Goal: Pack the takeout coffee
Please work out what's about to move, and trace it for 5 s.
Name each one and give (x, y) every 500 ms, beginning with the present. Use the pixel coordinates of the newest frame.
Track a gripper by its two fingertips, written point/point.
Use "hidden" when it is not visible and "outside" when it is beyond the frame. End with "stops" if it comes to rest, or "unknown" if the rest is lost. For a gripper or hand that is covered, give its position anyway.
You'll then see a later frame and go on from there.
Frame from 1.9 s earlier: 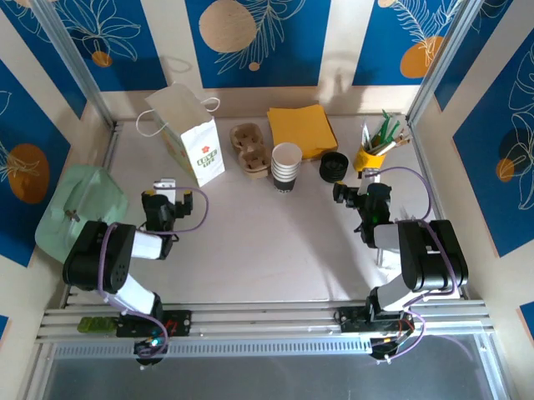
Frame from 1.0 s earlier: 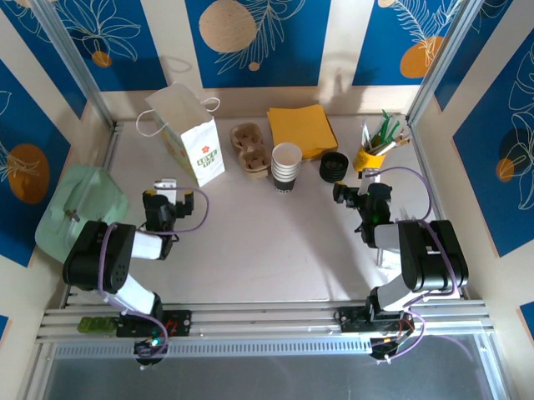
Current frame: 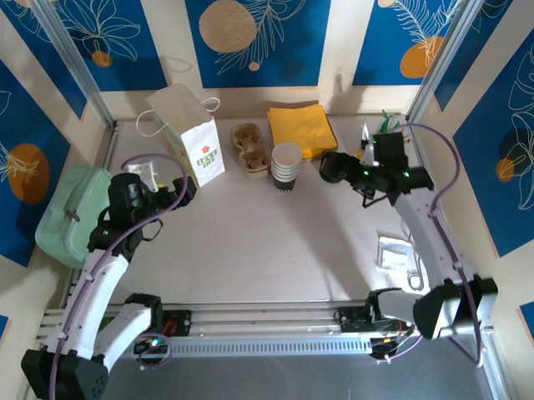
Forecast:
green paper cup: (286, 161) (286, 161) (286, 161) (286, 161) (285, 158) (283, 146) (287, 130) (297, 159) (302, 201) (297, 226) (291, 235)
robot's left gripper: (164, 186)/(191, 180) (171, 198)/(197, 192) (174, 197)/(199, 191) (174, 199)/(199, 193) (173, 199)/(199, 193) (173, 199)/(198, 193) (170, 199)/(196, 193) (169, 200)/(195, 194) (169, 201)/(195, 195) (170, 205)/(196, 198) (170, 207)/(196, 199)
robot's right gripper: (327, 170)/(352, 183) (297, 152)/(319, 159) (297, 155)/(309, 157) (300, 156)/(305, 157) (301, 155)/(302, 156) (298, 142)/(299, 142) (306, 120)/(306, 120) (318, 153)/(319, 153) (325, 195)/(326, 195) (314, 220)/(315, 220) (305, 232)/(305, 232)

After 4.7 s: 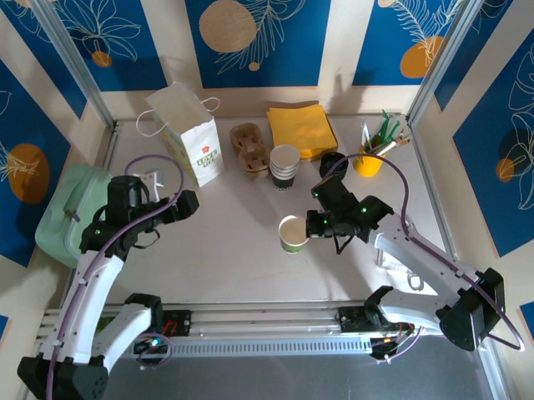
robot's left gripper: (170, 206)/(195, 199) (170, 208)/(196, 200) (171, 209)/(196, 201) (171, 209)/(196, 201) (175, 209)/(199, 202) (211, 214)/(236, 215) (226, 214)/(251, 217) stops
robot's right gripper: (311, 227)/(312, 227) (301, 232)/(302, 232) (300, 231)/(301, 231) (297, 230)/(303, 229) (295, 214)/(311, 214) (335, 183)/(352, 187) (367, 169)/(383, 177) (384, 158)/(399, 168) (374, 161)/(388, 169) (349, 167)/(361, 173) (345, 161)/(355, 166)

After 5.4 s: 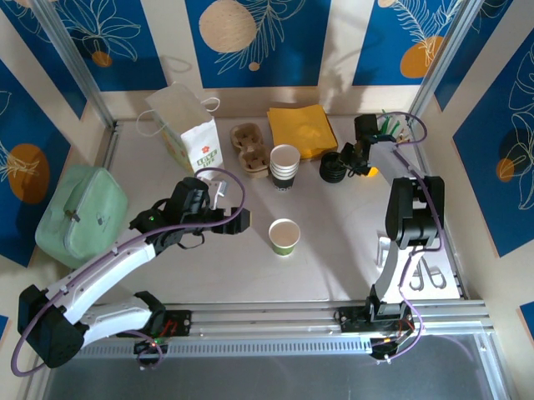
black cup lid: (335, 163) (335, 163) (334, 163) (332, 162) (332, 160) (325, 160) (292, 185) (278, 197) (273, 201) (264, 201) (241, 205)
robot's left gripper: (223, 215)/(248, 218) (220, 216)/(246, 218) (219, 215)/(245, 218) (217, 217)/(244, 220) (216, 218)/(243, 221) (217, 215)/(244, 217) (236, 204)/(258, 203) (258, 198)/(270, 193) (266, 203)/(269, 200) (260, 203)/(262, 202) (228, 206)/(230, 204)
robot's right gripper: (343, 164)/(352, 168) (344, 163)/(351, 166) (344, 165)/(350, 167) (344, 165)/(348, 167) (344, 163)/(348, 164) (343, 162)/(346, 163) (304, 187)/(308, 186) (290, 198)/(294, 197) (287, 198)/(292, 197) (282, 196)/(299, 193) (276, 202)/(294, 185)

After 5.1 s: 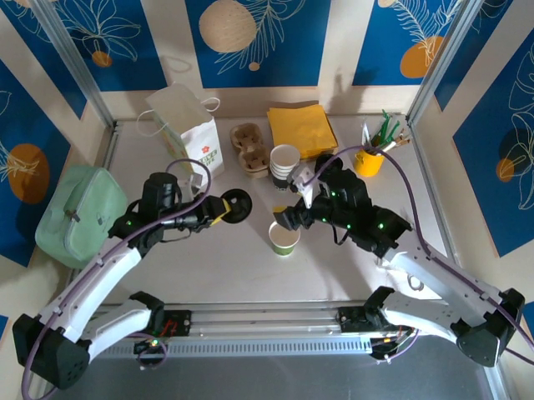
black cup lid: (235, 206) (235, 213) (235, 219) (236, 223) (236, 223) (236, 223) (236, 221) (235, 220) (237, 222) (245, 222) (258, 202)
robot's left gripper: (227, 210)/(229, 208) (224, 225)/(227, 222) (226, 228)/(229, 226) (227, 228)/(229, 226) (227, 228)/(229, 226) (227, 229)/(229, 227) (228, 227)/(230, 225) (227, 226)/(230, 222) (223, 226)/(233, 214) (183, 209)/(204, 198) (188, 216)/(209, 206)
robot's right gripper: (274, 208)/(290, 188) (263, 225)/(267, 203) (256, 227)/(258, 207) (253, 230)/(253, 211) (250, 231)/(249, 218) (252, 233)/(251, 218) (251, 229)/(249, 219) (250, 226)/(249, 222) (251, 227)/(251, 225) (257, 226)/(257, 225) (272, 205)/(272, 204)

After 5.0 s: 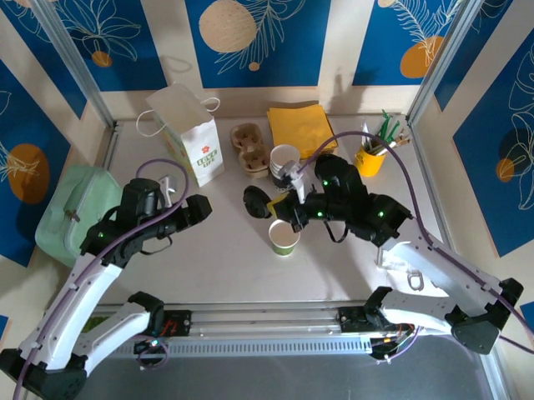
black cup lid: (258, 202) (292, 205) (293, 220) (292, 227) (291, 231) (290, 231) (290, 232) (287, 232) stops
robot's left gripper: (188, 216)/(209, 206) (203, 222)/(220, 211) (221, 227)/(239, 219) (227, 226)/(245, 219) (228, 224)/(246, 218) (228, 222)/(245, 216) (229, 223)/(246, 217) (228, 223)/(246, 217) (229, 223)/(246, 217) (229, 223)/(246, 217) (235, 230)/(256, 225)
robot's right gripper: (271, 205)/(271, 205) (305, 205)/(305, 205) (307, 218)/(307, 219) (305, 225)/(305, 225) (304, 229)/(305, 229) (303, 228)/(305, 231) (303, 230)/(306, 233) (302, 232)/(305, 236) (301, 234)/(305, 238) (298, 233)/(304, 238) (300, 225)/(310, 231)

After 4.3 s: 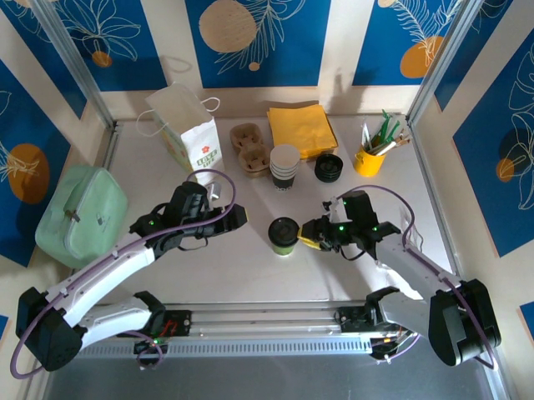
robot's left gripper: (229, 223)/(246, 217) (231, 226)/(250, 220) (246, 224)/(269, 222) (258, 224)/(280, 226) (261, 224)/(281, 226) (262, 225)/(278, 226) stops

